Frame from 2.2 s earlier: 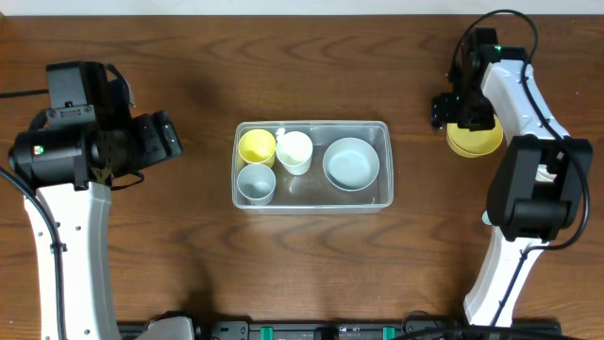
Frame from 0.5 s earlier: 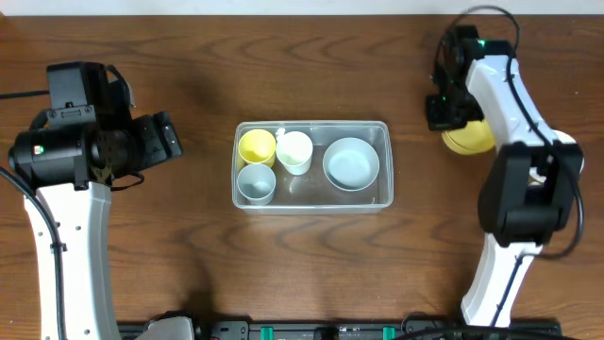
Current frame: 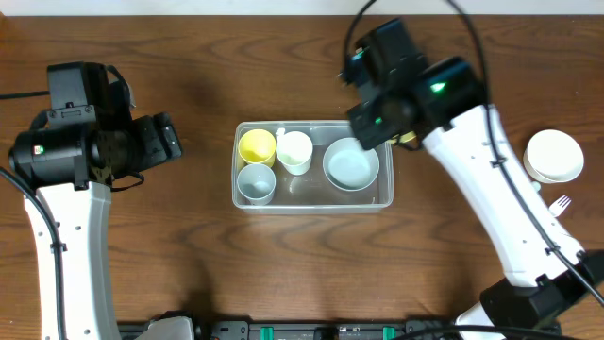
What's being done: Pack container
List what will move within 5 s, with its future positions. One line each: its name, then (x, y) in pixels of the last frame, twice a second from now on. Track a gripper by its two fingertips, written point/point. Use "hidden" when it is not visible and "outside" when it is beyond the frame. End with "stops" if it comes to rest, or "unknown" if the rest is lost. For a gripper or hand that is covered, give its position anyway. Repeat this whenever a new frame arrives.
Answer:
yellow bowl: (412, 121) (366, 158) (354, 166) (353, 165) (352, 165) (352, 165) (343, 169) (338, 172) stops
grey-blue bowl: (351, 164) (351, 164) (351, 164) (351, 164) (351, 164) (351, 164) (343, 171) (339, 174) stops
robot's right gripper: (367, 124)/(367, 124) (342, 165)/(342, 165) (330, 169)/(346, 161) (338, 170)/(343, 168) (342, 169)/(342, 169) (349, 170)/(349, 170) (352, 180)/(352, 180) (353, 161)/(353, 161) (360, 149)/(365, 148) (364, 162)/(372, 161) (359, 167)/(368, 166)

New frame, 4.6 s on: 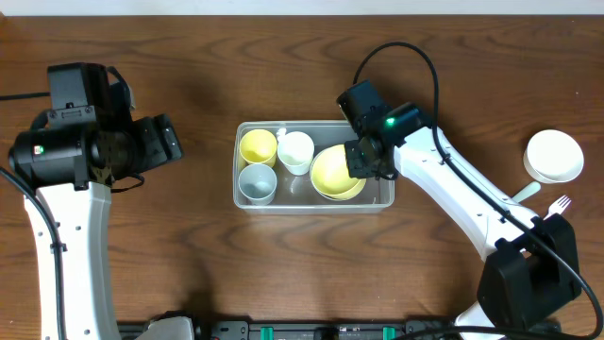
yellow bowl: (338, 171) (338, 171) (335, 176) (334, 177) (333, 179) (333, 179) (333, 182) (334, 189) (335, 195) (338, 195) (342, 193)
clear plastic container: (313, 167) (313, 167) (313, 167) (313, 167) (313, 167) (313, 167) (313, 169) (314, 175) (314, 180) stops
grey-blue bowl: (339, 174) (339, 174) (334, 178) (334, 180) (333, 180) hidden hidden hidden (335, 197) (338, 196) (341, 195)
robot's right gripper: (363, 164)/(373, 163) (358, 169)/(367, 168) (362, 171)/(362, 171) (357, 172)/(360, 171) (351, 170)/(363, 168) (325, 177)/(334, 171) (310, 201)/(317, 194) (310, 217)/(317, 209) (313, 207)/(320, 201) (336, 200)/(344, 195) (349, 183)/(357, 180)

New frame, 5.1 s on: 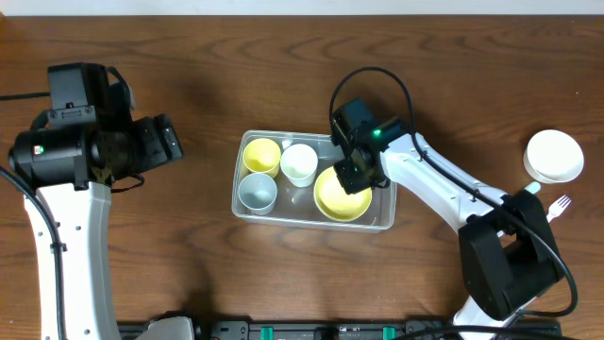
yellow bowl: (343, 193) (350, 185) (357, 177) (361, 172) stops
white bowl: (553, 157) (553, 157) (553, 157) (553, 157) (553, 157) (553, 157) (552, 158) (549, 162) (546, 158) (509, 126) (429, 130)
grey-blue bowl: (342, 195) (349, 186) (357, 178) (361, 173) (361, 173) hidden hidden hidden hidden hidden hidden
robot's right gripper: (349, 180)/(358, 176) (359, 172)/(368, 169) (368, 163)/(378, 160) (361, 149)/(373, 147) (363, 140)/(393, 134) (525, 120)/(570, 134) (516, 150)/(554, 164) (513, 165)/(529, 170) (526, 156)/(526, 156) (485, 119)/(485, 119) (387, 126)/(387, 126)

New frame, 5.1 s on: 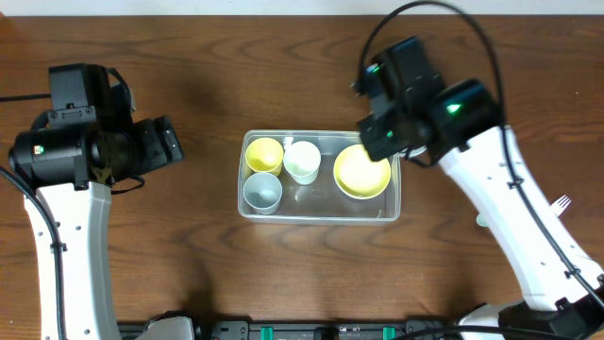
yellow bowl: (361, 171) (361, 171) (364, 170) (368, 169) (369, 167) (371, 164) stops
white bowl: (412, 133) (383, 160) (375, 162) (370, 165) (370, 165) (371, 161) stops
clear plastic container: (319, 177) (319, 177) (322, 176) (327, 175) (328, 173) (331, 170) stops
robot's right gripper: (373, 136)/(373, 136) (355, 167)/(355, 167) (346, 171)/(346, 171) (341, 174)/(353, 167) (346, 166)/(346, 166) (351, 169)/(352, 169) (347, 171)/(363, 162) (397, 109)/(436, 108) (493, 138)/(535, 171) (488, 183)/(520, 218) (480, 192)/(510, 224)

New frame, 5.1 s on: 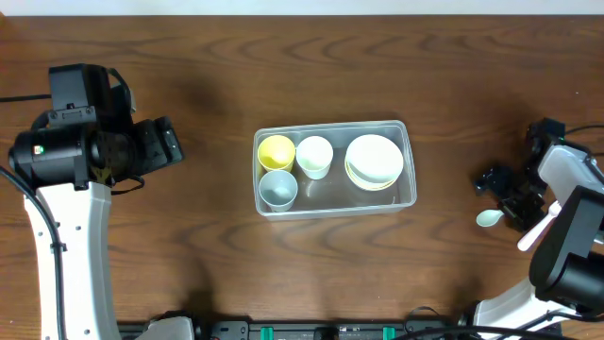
mint green spoon: (507, 210) (505, 209) (501, 206) (499, 197) (470, 152) (358, 128) (333, 184) (342, 203) stops
robot's right gripper: (479, 194)/(509, 224) (489, 204)/(498, 213) (492, 208)/(494, 210) (492, 208)/(494, 210) (472, 123)/(476, 123) (352, 148)/(353, 146) (345, 188)/(345, 187) (344, 196)/(346, 180) (405, 124)/(435, 109) (531, 144)/(573, 176) (541, 188)/(572, 226)

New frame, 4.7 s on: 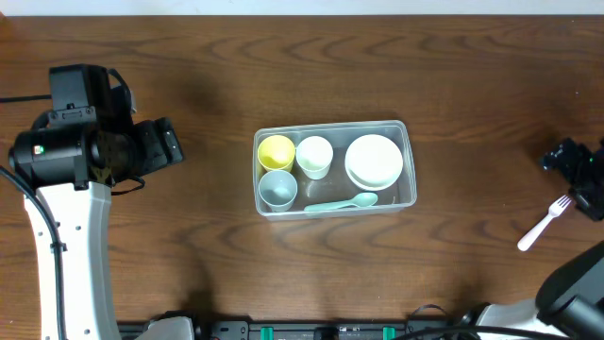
pale pink fork: (545, 223) (545, 223) (545, 223) (545, 223) (539, 218) (515, 174) (432, 123) (354, 150) (348, 180) (345, 195) (344, 196)
robot's right gripper: (542, 168)/(577, 205) (534, 198)/(563, 234) (533, 204)/(559, 237) (543, 217)/(550, 225) (546, 220)/(547, 221) (529, 170)/(530, 171) (401, 118)/(402, 117) (345, 175)/(345, 173) (342, 191)/(343, 178) (341, 193)/(343, 175) (363, 131)/(363, 131)

